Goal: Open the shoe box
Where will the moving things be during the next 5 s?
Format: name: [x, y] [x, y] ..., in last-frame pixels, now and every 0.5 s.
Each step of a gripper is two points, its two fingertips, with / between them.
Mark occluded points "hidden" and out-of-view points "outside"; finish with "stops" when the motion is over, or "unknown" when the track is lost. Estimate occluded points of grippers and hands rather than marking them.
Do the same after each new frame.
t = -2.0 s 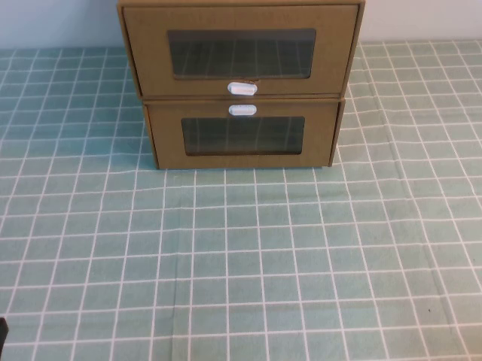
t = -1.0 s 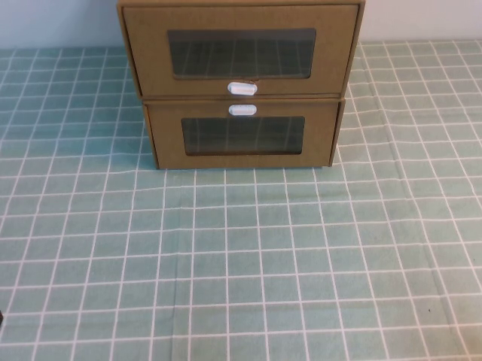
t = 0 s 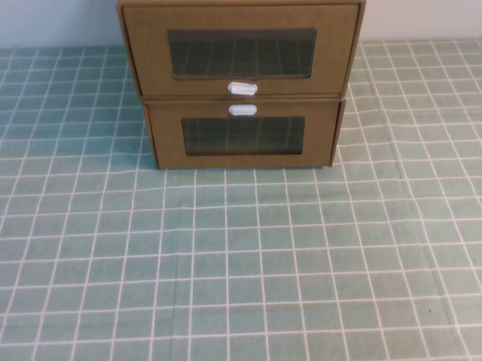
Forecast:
brown cardboard shoe box drawer with window and white handle: [242, 52] [242, 52] [242, 52] [242, 52] [243, 54] [246, 64] [246, 64] stops
left gripper: outside outside outside outside outside [258, 2]/[255, 0] [253, 2]/[249, 0] [247, 2]/[243, 0] stops
right gripper: outside outside outside outside [350, 124]/[336, 154] [276, 125]/[261, 164] [259, 109]/[250, 141] [242, 94]/[240, 118] [247, 95]/[244, 114] [247, 94]/[245, 110] [240, 88]/[238, 100]

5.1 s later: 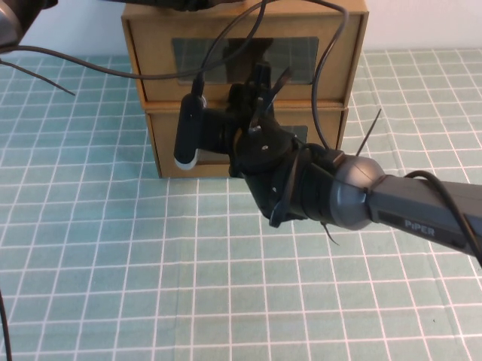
brown cardboard shoe box drawer with window and white handle: [245, 59] [246, 59] [246, 61] [245, 64] [243, 67] [244, 76] [248, 93] [249, 103] [246, 108] stops
right gripper: [238, 87]/[237, 99] [238, 88]/[238, 99] [238, 91]/[237, 101] [235, 97]/[234, 106] [231, 101]/[231, 111] [233, 120]/[232, 131] [241, 159]/[240, 170] [240, 180]/[235, 193] [233, 181]/[217, 203] [252, 117]/[222, 162] outside

